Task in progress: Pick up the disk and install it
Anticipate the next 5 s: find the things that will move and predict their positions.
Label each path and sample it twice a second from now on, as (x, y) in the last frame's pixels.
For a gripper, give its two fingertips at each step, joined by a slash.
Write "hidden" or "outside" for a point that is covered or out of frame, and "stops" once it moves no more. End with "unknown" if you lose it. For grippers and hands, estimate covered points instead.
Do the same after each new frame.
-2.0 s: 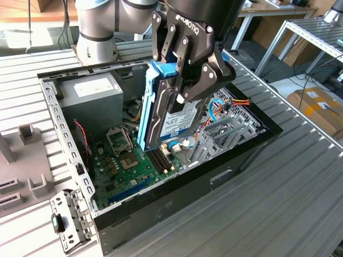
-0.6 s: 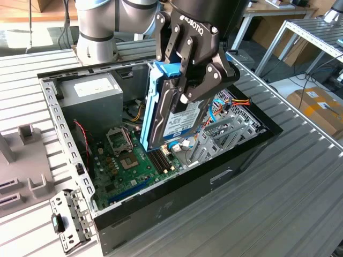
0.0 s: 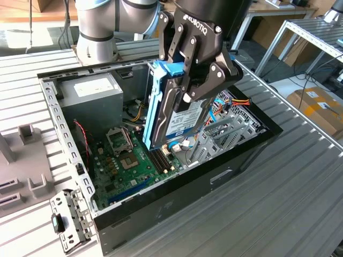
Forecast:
hard disk in blue caddy: (183, 102) (187, 101) (190, 100) (193, 99) (196, 98) (199, 97) (204, 96) (207, 95) (211, 93) (214, 92) (218, 91)
gripper: (173, 97)/(182, 110) (176, 96)/(185, 108) (179, 95)/(189, 107) (182, 94)/(192, 106) (185, 94)/(194, 105) (187, 93)/(197, 104) (191, 91)/(201, 103) (195, 90)/(205, 101) (199, 89)/(209, 100) (203, 88)/(213, 99) (206, 87)/(216, 98)

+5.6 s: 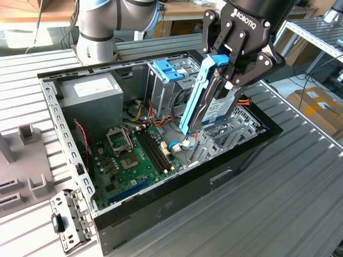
hard disk in blue caddy: (222, 90) (225, 89) (229, 88) (233, 87) (237, 86) (240, 85) (242, 84) (245, 83) (249, 82) (252, 81) (254, 80)
gripper: (210, 86)/(220, 96) (214, 84)/(223, 95) (217, 83)/(227, 94) (220, 83)/(230, 93) (224, 81)/(234, 91) (228, 80)/(237, 90) (230, 79)/(240, 89) (233, 79)/(243, 88) (236, 78)/(246, 87) (240, 76)/(250, 86) (243, 76)/(253, 85)

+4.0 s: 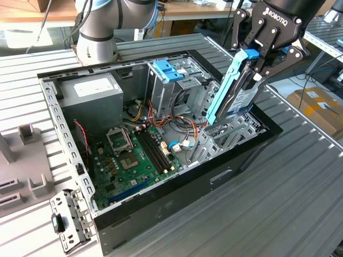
hard disk in blue caddy: (249, 82) (252, 81) (254, 80) (257, 79) (259, 78) (261, 79) (269, 84) (270, 85) (269, 85) (267, 86) (263, 85)
gripper: (236, 78)/(246, 87) (240, 76)/(250, 86) (243, 76)/(253, 85) (246, 75)/(256, 84) (249, 74)/(259, 83) (249, 74)/(259, 83) (259, 80)/(269, 89) (259, 80)/(269, 89) (259, 80)/(269, 89) (257, 80)/(267, 90) (254, 80)/(263, 90)

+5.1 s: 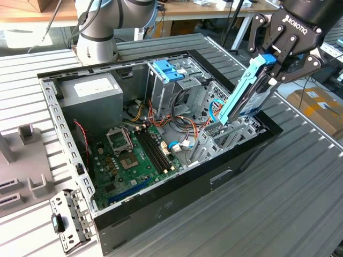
hard disk in blue caddy: (262, 85) (260, 87) (258, 89) (256, 91) (254, 93) (250, 93) (247, 96) (245, 98) (243, 100) (241, 103) (239, 105)
gripper: (252, 79)/(262, 89) (251, 81)/(260, 91) (249, 83)/(259, 93) (247, 86)/(257, 95) (244, 87)/(254, 97) (241, 87)/(250, 96) (238, 89)/(247, 98) (236, 91)/(245, 101) (235, 93)/(244, 103) (233, 95)/(242, 104) (231, 99)/(239, 108)

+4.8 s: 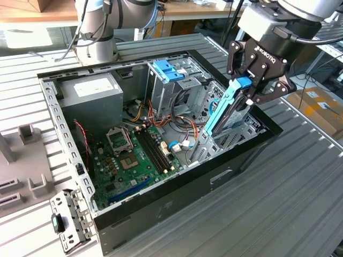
hard disk in blue caddy: (240, 104) (238, 107) (236, 110) (235, 111) (234, 113) (234, 114) (233, 115) (232, 116) (232, 117) (231, 118) (224, 127)
gripper: (232, 97)/(240, 107) (230, 100)/(238, 110) (228, 103)/(236, 112) (227, 104)/(235, 114) (226, 106)/(234, 115) (225, 107)/(233, 117) (225, 108)/(233, 117) (224, 109)/(232, 118) stops

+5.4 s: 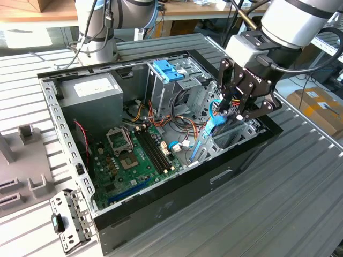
hard disk in blue caddy: (219, 134) (214, 141) stops
gripper: (223, 111)/(231, 121) (222, 110)/(232, 122) (224, 113)/(230, 120) (227, 116)/(227, 116) (227, 116)/(227, 116) (227, 116)/(227, 116) (227, 116)/(227, 116) (229, 116)/(229, 116) (231, 114)/(232, 115) (234, 114)/(234, 114) (236, 113)/(236, 113)

